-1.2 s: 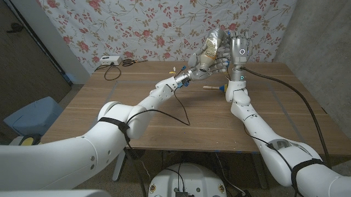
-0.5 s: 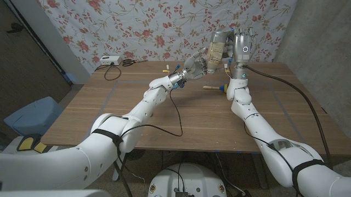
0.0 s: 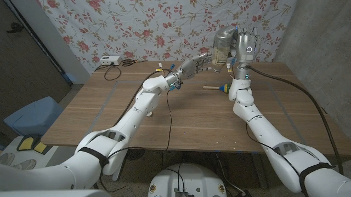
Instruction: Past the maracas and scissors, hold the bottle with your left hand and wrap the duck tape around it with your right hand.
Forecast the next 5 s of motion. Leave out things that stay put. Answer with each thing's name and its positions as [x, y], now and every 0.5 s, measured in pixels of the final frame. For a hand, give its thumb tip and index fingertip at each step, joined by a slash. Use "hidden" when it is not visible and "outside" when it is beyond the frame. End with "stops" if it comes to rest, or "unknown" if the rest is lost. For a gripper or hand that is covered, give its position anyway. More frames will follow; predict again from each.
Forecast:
plastic bottle with beige label: [222, 49] [223, 51] [220, 59] [219, 66] [221, 73] [224, 79] [226, 86] [228, 91] [229, 93] [230, 95] [231, 96]
gray duct tape roll: [239, 44] [239, 46] [236, 54] [234, 63] [233, 71] [234, 79] [235, 87] [236, 92] [237, 95] [237, 98] [238, 99]
left robot hand: [207, 53]/[214, 55] [201, 54]/[207, 58] [194, 52]/[203, 63] [189, 50]/[198, 65] [184, 50]/[194, 66] [181, 50]/[191, 66] [180, 50]/[190, 66] stops
right robot hand: [234, 42]/[236, 28] [234, 44]/[237, 30] [231, 51]/[232, 38] [230, 60]/[231, 49] [232, 70]/[232, 59] [233, 77]/[233, 68] [234, 83]/[234, 75] [234, 87]/[236, 80] [235, 89]/[237, 82] stops

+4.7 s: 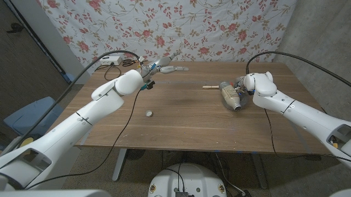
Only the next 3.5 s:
left robot hand: [180, 52]/[189, 69] [181, 52]/[189, 69] [181, 53]/[190, 69] [179, 54]/[188, 69] [177, 55]/[186, 70] [173, 54]/[180, 66] [167, 54]/[173, 62] [162, 53]/[165, 57]
right robot hand: [236, 91]/[238, 85] [236, 90]/[239, 83] [237, 89]/[240, 81] [237, 81]/[238, 72] [236, 74]/[237, 64] [233, 67]/[235, 58] [228, 61]/[232, 53] [224, 54]/[230, 48]

